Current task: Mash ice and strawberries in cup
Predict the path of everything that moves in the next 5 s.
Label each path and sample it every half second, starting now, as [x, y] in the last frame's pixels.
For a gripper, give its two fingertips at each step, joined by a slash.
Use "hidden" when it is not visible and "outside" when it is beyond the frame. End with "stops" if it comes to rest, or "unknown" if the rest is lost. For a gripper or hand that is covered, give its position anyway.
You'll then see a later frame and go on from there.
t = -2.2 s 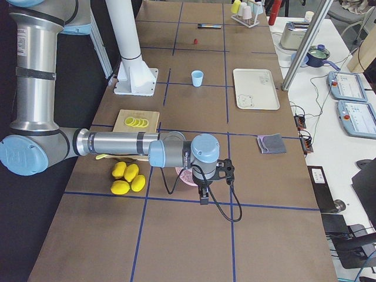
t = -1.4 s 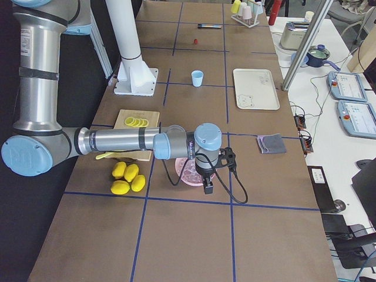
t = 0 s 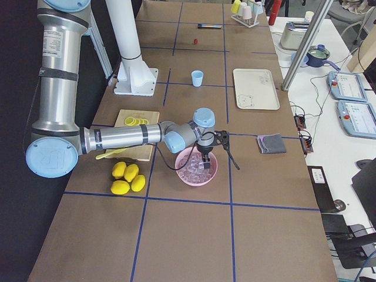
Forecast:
clear ice cube: [204, 170] [204, 170] [204, 170] [204, 169] [204, 169] [210, 157] [216, 143] [222, 128] [217, 106] [214, 91] hidden
robot's right gripper: [204, 153]/[206, 167] [202, 158]/[206, 172] [201, 158]/[205, 171] [200, 160]/[203, 172] [201, 163]/[202, 169] [203, 163]/[204, 167] [212, 149]/[214, 153] [220, 124]/[221, 128] [219, 103]/[219, 106] [210, 82]/[210, 85] [202, 68]/[202, 70]

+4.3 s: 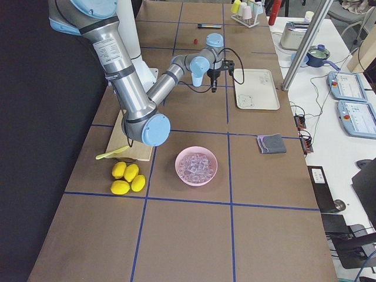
robot's right gripper: [214, 90]/[214, 93] [204, 71]/[204, 73] [200, 69]/[199, 71] [199, 71]/[198, 73] [200, 66]/[198, 75] [209, 75]/[209, 85] [207, 98]/[210, 110] [199, 123]/[203, 137] [196, 139]/[200, 153] [193, 152]/[196, 163] [193, 155]/[194, 165]

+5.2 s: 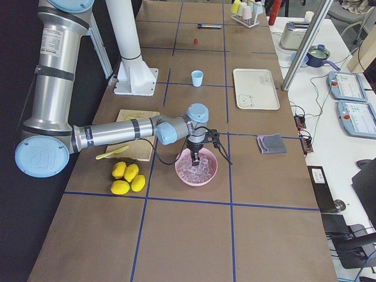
clear ice cube: [194, 164] [194, 164] [194, 164] [194, 163] [196, 152] [202, 116] [206, 84] [200, 73] [197, 68] [197, 69] hidden
robot's right gripper: [192, 156]/[194, 165] [191, 156]/[192, 165] [190, 158]/[192, 166] [190, 161]/[191, 165] [193, 151]/[194, 155] [206, 112]/[206, 116] [205, 82]/[205, 85] [198, 67]/[198, 69] [195, 68]/[194, 70] [197, 67]/[195, 72] [201, 66]/[199, 74]

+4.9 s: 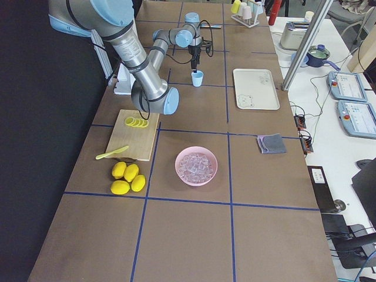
robot's right gripper: [199, 65]/[197, 73] [207, 79]/[206, 89] [205, 113]/[208, 126] [195, 144]/[198, 159] [193, 159]/[193, 173] [193, 164]/[191, 176] [194, 165]/[192, 175] [195, 164]/[194, 173] [196, 165]/[194, 174] stops

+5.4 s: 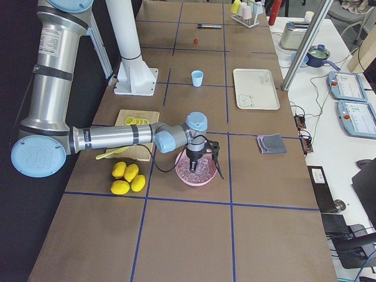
clear ice cube: [193, 171] [201, 142] [209, 113] [210, 87] [203, 70] [198, 66] [197, 68] [197, 70] hidden hidden hidden
robot's left gripper: [208, 0]/[205, 4] [208, 0]/[205, 4] [208, 0]/[205, 4] outside/[206, 4] outside/[206, 4] outside/[206, 4] outside/[206, 4] outside/[206, 4] outside/[206, 4] outside/[209, 4] [219, 1]/[214, 5]
robot's right gripper: [194, 168]/[193, 172] [198, 150]/[198, 154] [212, 117]/[212, 121] [209, 84]/[209, 87] [202, 66]/[202, 68] [195, 65]/[195, 68] [196, 68]/[196, 71] [197, 69]/[196, 73] [204, 66]/[203, 75] [226, 81]/[227, 91] [233, 115]/[238, 129]

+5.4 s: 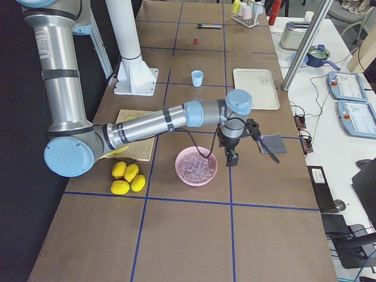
red strawberry: [196, 41] [196, 41] [196, 41] [196, 41] [196, 41] [196, 41] [196, 41] [196, 40] [197, 41] [199, 44] [201, 47]
robot's left gripper: [220, 2]/[215, 6] [218, 7]/[214, 11] [207, 18]/[204, 22] [200, 30]/[197, 35] [197, 36]/[194, 41] [196, 39]/[193, 44] [196, 40]/[193, 45] [195, 43]/[194, 44] [195, 41]/[194, 43] [199, 40]/[197, 42] [200, 50]/[200, 52]
robot's right gripper: [216, 156]/[222, 174] [193, 180]/[196, 201] [192, 181]/[194, 202] stops

